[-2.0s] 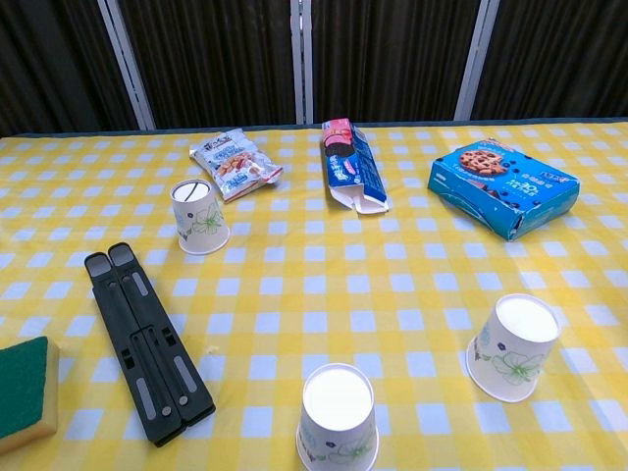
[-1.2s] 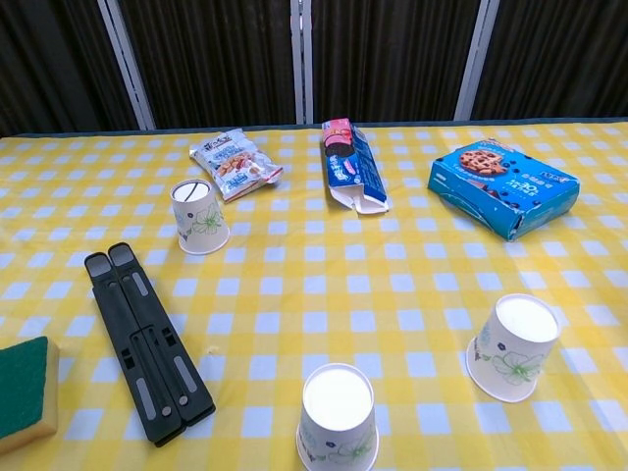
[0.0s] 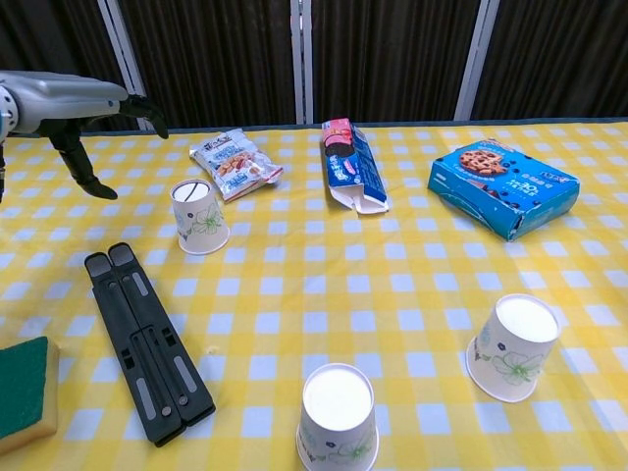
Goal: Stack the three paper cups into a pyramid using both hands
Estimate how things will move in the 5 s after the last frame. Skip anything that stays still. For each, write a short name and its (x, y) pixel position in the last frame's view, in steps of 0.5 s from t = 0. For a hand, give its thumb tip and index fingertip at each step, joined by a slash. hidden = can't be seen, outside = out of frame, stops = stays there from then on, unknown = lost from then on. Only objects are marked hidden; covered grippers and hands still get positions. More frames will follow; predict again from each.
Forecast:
paper cup with black marking: (199, 217) (199, 217) (198, 218) (196, 215) (197, 263) (198, 327) (206, 385) (218, 408) (224, 415) (231, 417) (242, 415)
left robot hand: (117, 196)/(166, 137) (159, 206)/(199, 161) (178, 216)/(203, 186) (173, 214)/(200, 182) (162, 263)/(204, 226) (158, 326)/(210, 286) (166, 382)/(222, 342) (181, 411)/(238, 367) (186, 420)/(253, 366) (193, 421)/(267, 360) (208, 422)/(283, 358)

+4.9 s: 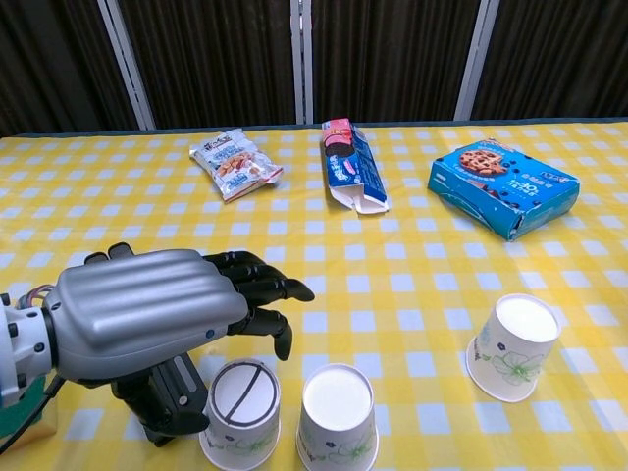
white floral paper cup: (512, 348) (512, 348) (512, 348) (512, 348) (512, 348) (512, 348) (511, 346) (480, 287) (406, 270) (310, 293) (285, 310)
left robot hand: (209, 422)/(283, 359) (204, 425)/(289, 351) (132, 358)/(224, 241) outside outside outside outside outside outside outside outside
right robot hand: outside outside outside outside (599, 351)/(526, 269) (564, 353)/(502, 285) (548, 349)/(504, 297) (514, 287)/(479, 240) (442, 262)/(403, 218) (349, 278)/(303, 233) (327, 290)/(276, 244)

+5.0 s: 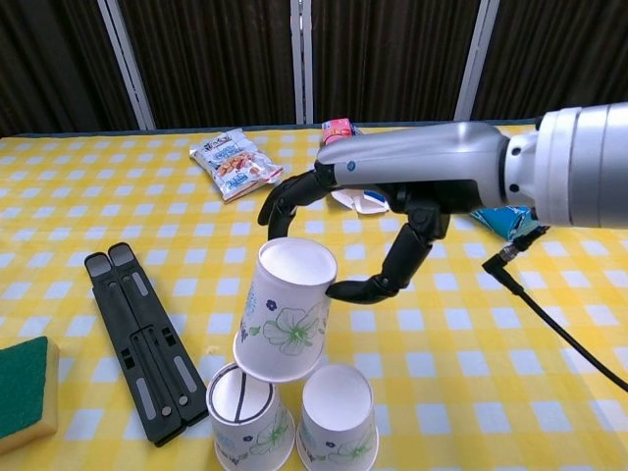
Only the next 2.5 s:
white floral paper cup: (285, 310) (274, 339) (279, 353) (287, 363) (297, 366) (299, 367)
right robot hand: (327, 290)/(276, 244) (316, 321)/(265, 271) (320, 335)/(268, 283) (327, 350)/(273, 294) (336, 357)/(276, 298) (344, 358)/(265, 292)

